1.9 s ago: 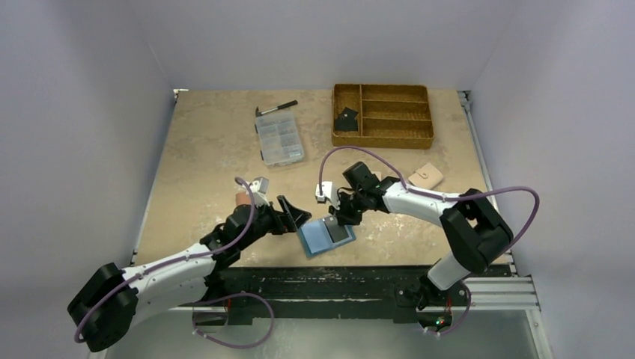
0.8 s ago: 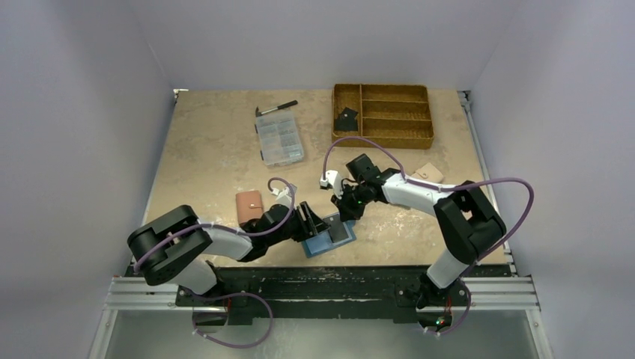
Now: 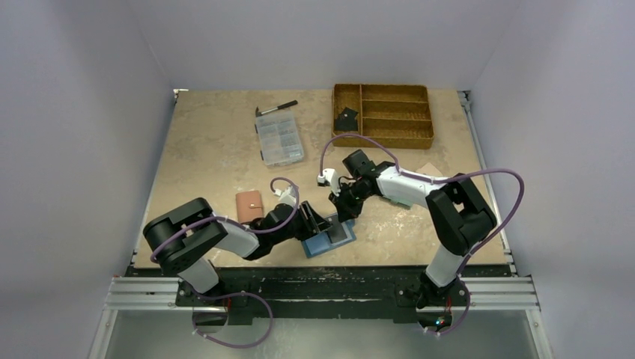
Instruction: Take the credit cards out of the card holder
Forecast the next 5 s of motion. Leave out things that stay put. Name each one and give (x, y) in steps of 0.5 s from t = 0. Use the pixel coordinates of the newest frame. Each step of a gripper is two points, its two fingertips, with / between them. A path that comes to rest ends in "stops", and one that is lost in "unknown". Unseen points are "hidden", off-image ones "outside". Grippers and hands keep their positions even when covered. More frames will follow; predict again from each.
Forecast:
blue card holder: (328, 237) (324, 236) (323, 236) (323, 236) (323, 237) (321, 239) (319, 240) stops
black credit card: (337, 232) (330, 233) (330, 233) (330, 233) (330, 234) (327, 236) (326, 237) (326, 237) (326, 237) stops
left gripper: (332, 224)/(322, 232) (326, 228)/(321, 232) (324, 229)/(321, 232) (324, 229)/(321, 232) (322, 231)/(320, 234) (320, 233)/(318, 236) (320, 233)/(318, 236) (320, 233)/(318, 236) (319, 233)/(317, 236) (317, 234)/(315, 237) (313, 235)/(311, 238)

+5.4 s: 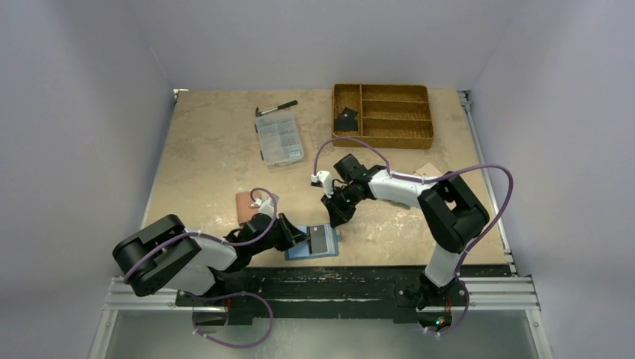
black credit card: (317, 239) (313, 240) (304, 238) (300, 230) (303, 226) (309, 228) (314, 229) (317, 222) (340, 154) (355, 114) (349, 114)
left gripper: (310, 236)/(308, 239) (305, 237)/(303, 240) (297, 235)/(295, 238) (295, 227)/(294, 230) (299, 223)/(298, 226) (305, 224)/(303, 227) (310, 222)/(306, 227) (312, 221)/(298, 235) (308, 218)/(294, 234) stops
right gripper: (332, 227)/(336, 227) (332, 227)/(336, 227) (333, 226)/(338, 226) (334, 229)/(351, 223) (329, 226)/(353, 218) (323, 222)/(350, 213) (319, 221)/(343, 214) (324, 215)/(329, 217) (345, 150)/(349, 154) (358, 111)/(362, 116) (351, 111)/(357, 116)

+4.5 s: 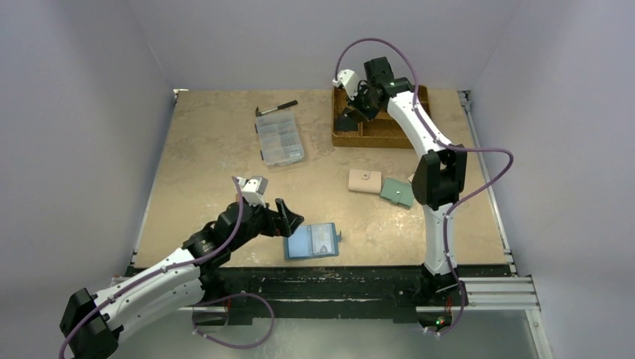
left gripper: (304, 217)/(291, 234) (304, 217)/(292, 234) (306, 215)/(294, 231) (310, 218)/(299, 233) (315, 220)/(304, 234) (319, 222)/(308, 236) (323, 224)/(313, 238) (327, 227)/(318, 239) (332, 229)/(322, 241) (336, 231)/(327, 242) (340, 233)/(332, 244)
right gripper: (358, 111)/(362, 116) (351, 111)/(357, 116) (346, 115)/(355, 121) (347, 128)/(357, 133) (348, 141)/(360, 146) (349, 153)/(363, 159) (350, 166)/(365, 171) (350, 179)/(368, 184) (351, 192)/(371, 197) (352, 205)/(373, 210) (353, 218)/(376, 222)

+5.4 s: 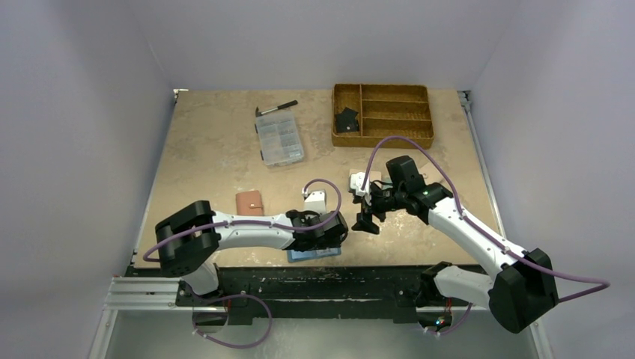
left gripper: (343, 235)/(335, 245) (337, 236)/(329, 245) (330, 237)/(323, 246) (323, 237)/(317, 246) (317, 238)/(311, 247) (312, 240)/(306, 249) (311, 241)/(307, 248) (315, 241)/(310, 247) (318, 241)/(313, 247) (323, 241)/(313, 251) (325, 242)/(311, 254)
right gripper: (353, 228)/(378, 232) (351, 228)/(373, 231) (349, 227)/(367, 229) (347, 227)/(362, 228) (344, 226)/(356, 226) (334, 226)/(340, 225) (335, 228)/(341, 228) (335, 229)/(341, 229) (334, 230)/(340, 230) (328, 237)/(334, 237) (328, 239)/(334, 238)

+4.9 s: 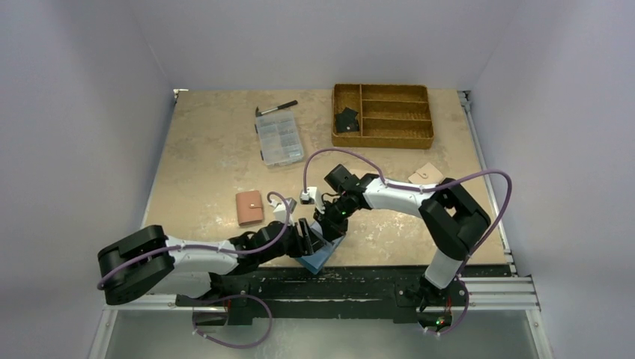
blue card holder: (319, 247) (319, 245) (319, 244) (321, 239) (329, 232) stops
gray credit card with black stripe: hidden hidden hidden (332, 232) (340, 228) (347, 226) stops
left gripper: (325, 242)/(312, 254) (320, 242)/(309, 252) (314, 241)/(305, 249) (312, 237)/(304, 245) (322, 232)/(314, 239) (329, 230)/(323, 235) stops
right gripper: (328, 239)/(334, 238) (328, 240)/(334, 238) (327, 241)/(333, 239) (327, 238)/(334, 236) (342, 213)/(359, 214) (354, 195)/(368, 204) (351, 207)/(362, 216) (343, 230)/(366, 225) (342, 231)/(363, 225) (341, 232)/(360, 225) (340, 231)/(352, 226)

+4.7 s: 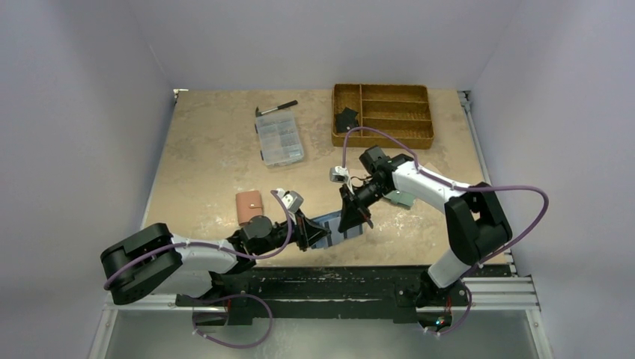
blue card holder: (334, 230) (328, 231) (314, 238) (316, 245) (320, 243) (319, 243) (320, 244) (329, 240) (338, 235) (342, 233) (337, 231)
gray credit card with black stripe: (347, 227) (344, 227) (343, 215) (362, 155) hidden hidden hidden (395, 142) stops
left gripper: (330, 232)/(325, 236) (324, 233)/(319, 238) (316, 235)/(311, 239) (313, 238)/(308, 242) (317, 237)/(312, 241) (317, 236)/(312, 240) (319, 235)/(314, 239) (328, 232)/(324, 235) (335, 229)/(330, 232) (334, 227)/(329, 231) (326, 221)/(317, 228)
right gripper: (340, 232)/(358, 225) (341, 230)/(349, 227) (350, 215)/(353, 214) (371, 148)/(374, 152) (380, 118)/(386, 122) (385, 129)/(393, 133) (382, 134)/(391, 140) (371, 156)/(387, 161) (361, 193)/(381, 194) (353, 224)/(372, 221) (356, 225)/(369, 222)

